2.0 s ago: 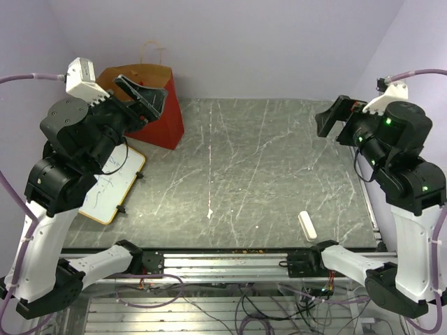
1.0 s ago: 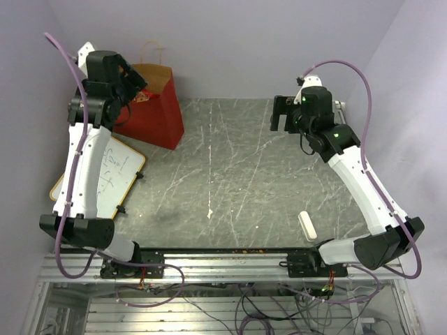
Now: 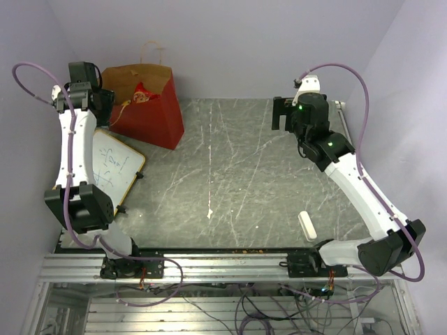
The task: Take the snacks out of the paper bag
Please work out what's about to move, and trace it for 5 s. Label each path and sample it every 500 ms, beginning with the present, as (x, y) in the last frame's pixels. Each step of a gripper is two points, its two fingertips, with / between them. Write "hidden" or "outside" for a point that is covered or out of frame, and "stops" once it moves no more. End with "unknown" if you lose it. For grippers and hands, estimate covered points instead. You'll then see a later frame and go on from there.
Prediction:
red paper bag: (142, 106) (142, 106) (142, 106) (142, 106) (148, 109) (159, 113) (174, 118) (182, 125) (185, 130) stops
large red snack pouch: (147, 102) (147, 102) (147, 102) (147, 102) hidden (175, 109) (187, 120) (189, 133) (189, 136) stops
robot's left gripper: (109, 122)/(112, 103) (89, 121)/(93, 100) (112, 121)/(114, 106) (129, 106)/(129, 106) (174, 105)/(174, 105) (210, 119)/(210, 119) (212, 146)/(212, 146) (196, 168)/(196, 168) (184, 172)/(184, 172) (182, 168)/(182, 168) (182, 168)/(182, 168)
robot's right gripper: (276, 114)/(306, 113) (274, 117)/(303, 115) (273, 117)/(302, 115) (270, 119)/(299, 116) (265, 121)/(294, 117) (262, 122)/(290, 119) (251, 118)/(279, 117) (215, 129)/(240, 124) (196, 110)/(221, 102) (191, 89)/(209, 83) (194, 75)/(195, 75)

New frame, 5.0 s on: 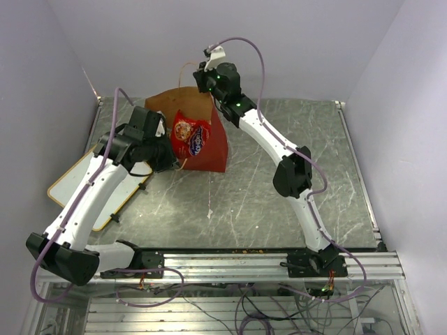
red paper bag: (186, 131) (202, 138) (207, 167) (210, 174) (210, 174) (210, 174) (210, 174) (208, 168) (200, 152) (207, 151) (209, 149)
large red snack pouch: (190, 137) (207, 142) (212, 172) (213, 179) (213, 179) (213, 179) (213, 179) (212, 174) (208, 160) (213, 161) (213, 156)
yellow M&M's packet: hidden (185, 131) (205, 157) (208, 161) (208, 161) (208, 161) (208, 161) (209, 157) (213, 143) (220, 143) (222, 139)
robot's left gripper: (182, 167)/(182, 167) (174, 151)/(174, 151) (172, 145)/(172, 145) (163, 151)/(172, 146) (159, 164)/(173, 154) (167, 152)/(170, 150) (168, 153)/(168, 153) (172, 130)/(172, 130) (186, 104)/(186, 104) (213, 109)/(213, 109) (209, 90)/(209, 90)
robot's right gripper: (194, 74)/(196, 74) (224, 90)/(225, 90) (234, 137)/(236, 137) (244, 149)/(250, 148) (236, 141)/(262, 134) (243, 151)/(261, 145) (245, 147)/(259, 143) (249, 144)/(250, 143) (233, 165)/(234, 164) (237, 184)/(238, 183) (222, 169)/(223, 169)

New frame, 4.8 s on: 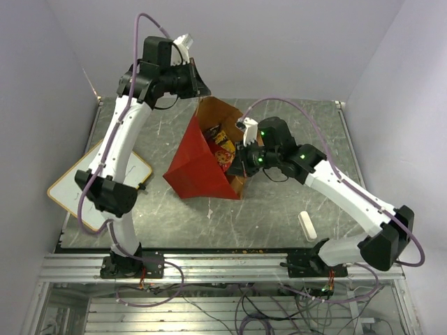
red paper bag: (211, 152) (206, 143) (206, 150) (208, 154) (209, 157) (210, 160) (210, 159) (209, 155) (207, 157) (205, 159) (206, 155)
large red snack pouch: (215, 159) (207, 150) (209, 155) (210, 159) (211, 162) (212, 163) (211, 161) (209, 157) (207, 159) (207, 164) (225, 146)
yellow M&M's packet: (223, 142) (217, 134) (220, 136) (224, 142) hidden (225, 144) (224, 143) (224, 141) (222, 142) (220, 143) hidden
robot's left gripper: (212, 93)/(212, 93) (204, 89)/(204, 89) (217, 105)/(217, 105) (226, 119)/(226, 119) (223, 120)/(223, 120) (223, 120)/(223, 120) (223, 123)/(223, 123) (216, 121)/(216, 121) (213, 116)/(213, 116) (213, 118)/(213, 118) (214, 124)/(214, 124)
robot's right gripper: (227, 172)/(228, 172) (217, 168)/(218, 168) (217, 188)/(218, 188) (231, 190)/(240, 184) (234, 167)/(250, 150) (226, 186)/(225, 163) (219, 181)/(216, 161) (214, 164)/(213, 158) (212, 156)/(212, 155) (210, 150)/(210, 149) (227, 127)/(227, 125)

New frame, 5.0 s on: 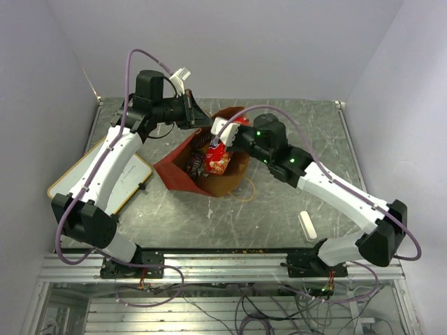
red paper bag: (206, 155) (209, 157) (209, 157) (209, 157) (207, 153) (208, 155) (210, 160) (210, 163) (210, 166) stops
large red snack pouch: (223, 147) (246, 115) (299, 121) (321, 130) (319, 142) (311, 148) stops
robot's left gripper: (214, 124)/(214, 124) (214, 123)/(214, 123) (213, 125)/(213, 125) (210, 125)/(210, 125) (212, 129)/(212, 129) (212, 129)/(212, 129) (215, 122)/(215, 122) (224, 132)/(224, 132) (224, 132)/(224, 132) (225, 133)/(225, 133) (227, 134)/(227, 134)
robot's right gripper: (226, 128)/(226, 126) (266, 84)/(268, 83) (313, 104)/(314, 103) (338, 127)/(339, 127) (322, 148)/(323, 149) (294, 156)/(311, 160) (277, 129)/(301, 127) (233, 167)/(240, 145) (228, 170)/(225, 155) (223, 166)/(219, 152) (219, 163)/(215, 151)

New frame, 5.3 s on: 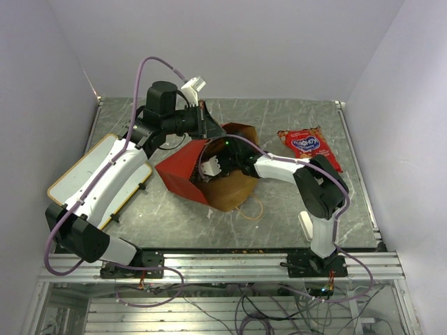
yellow M&M's packet: hidden (218, 156) (239, 153) (273, 121) hidden hidden hidden hidden (281, 171) (281, 171) hidden
robot's right gripper: (217, 158)/(216, 154) (222, 154)/(221, 152) (242, 157)/(242, 155) (288, 129)/(289, 128) (295, 148)/(297, 148) (306, 159)/(307, 158) (302, 154)/(304, 154) (290, 166)/(291, 165) (275, 156)/(291, 149) (240, 167)/(246, 150) (227, 188)/(226, 169)

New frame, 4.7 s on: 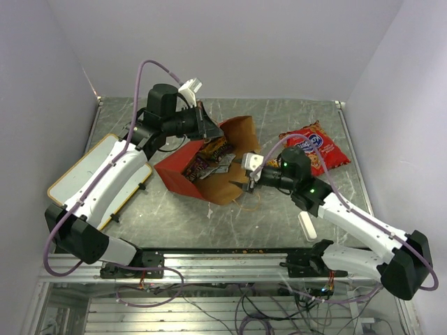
small silver snack packet: (209, 170) (210, 171) (211, 172) (209, 174) hidden hidden (214, 164) (237, 152) (288, 144) hidden hidden
robot's left gripper: (224, 134)/(224, 134) (222, 135)/(222, 135) (219, 138)/(219, 138) (226, 143)/(226, 143) (227, 148)/(227, 148) (227, 149)/(227, 149) (229, 148)/(229, 148) (228, 146)/(228, 146) (225, 146)/(225, 146) (226, 147)/(226, 147) (235, 150)/(235, 150)
robot's right gripper: (229, 181)/(233, 162) (224, 185)/(223, 166) (225, 183)/(223, 169) (220, 185)/(216, 171) (216, 179)/(213, 167) (213, 173)/(212, 170) (216, 169)/(216, 167) (238, 158)/(238, 156) (294, 144)/(295, 144) (303, 190)/(305, 190) (295, 189)/(304, 195)

